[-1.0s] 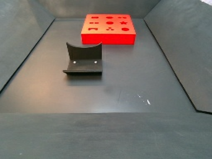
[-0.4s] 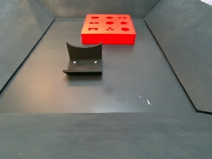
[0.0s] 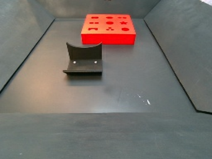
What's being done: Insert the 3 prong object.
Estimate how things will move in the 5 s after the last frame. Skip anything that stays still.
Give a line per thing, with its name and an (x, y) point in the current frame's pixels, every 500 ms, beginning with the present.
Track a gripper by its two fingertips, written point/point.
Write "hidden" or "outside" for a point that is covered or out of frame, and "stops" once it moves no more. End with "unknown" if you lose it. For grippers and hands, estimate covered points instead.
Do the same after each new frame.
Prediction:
brown three-prong peg: hidden (107, 0) (111, 3) (110, 7) (109, 11) (109, 15) (112, 17) (112, 22) (111, 24) stops
robot gripper: outside outside outside outside (103, 10)/(112, 8) (103, 13)/(113, 11) (106, 14)/(115, 13) (106, 20)/(115, 19) (106, 23)/(115, 22) stops

